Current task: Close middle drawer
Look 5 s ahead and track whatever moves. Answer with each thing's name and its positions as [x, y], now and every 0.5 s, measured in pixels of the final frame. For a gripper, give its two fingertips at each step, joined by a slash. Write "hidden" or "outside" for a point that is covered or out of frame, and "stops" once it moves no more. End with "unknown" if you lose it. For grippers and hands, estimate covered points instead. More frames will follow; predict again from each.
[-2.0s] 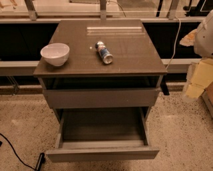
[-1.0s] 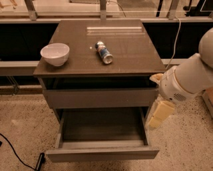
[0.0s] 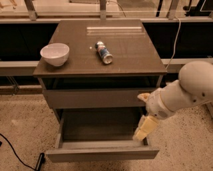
robot gripper: [138, 97]/[135, 139] [128, 112]/[126, 147] [121, 129]/[119, 148] [118, 143]/[118, 148] [118, 147]/[118, 150] [118, 148]/[118, 151] [115, 153]/[115, 156] [113, 159]/[114, 162] [113, 165]/[114, 168] [113, 166]/[113, 169] [110, 162]/[111, 165]

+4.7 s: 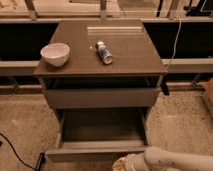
gray wooden drawer: [103, 133] [103, 128] [103, 123] [103, 118] [103, 115] [103, 114] [103, 113] [103, 111] [103, 108] [103, 107] [103, 106]
robot gripper: [112, 166]/[113, 169] [109, 159]/[110, 162] [109, 157]/[109, 160] [105, 150]/[106, 153] [104, 146]/[104, 149] [103, 143]/[103, 146] [102, 138]/[103, 141] [102, 135]/[102, 138] [102, 132]/[102, 135] [102, 128]/[102, 131] [102, 129]/[102, 132]

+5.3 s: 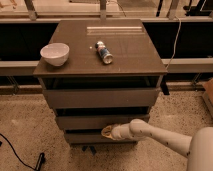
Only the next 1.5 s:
robot gripper: [102, 131]/[102, 134] [103, 137]/[103, 140] stops

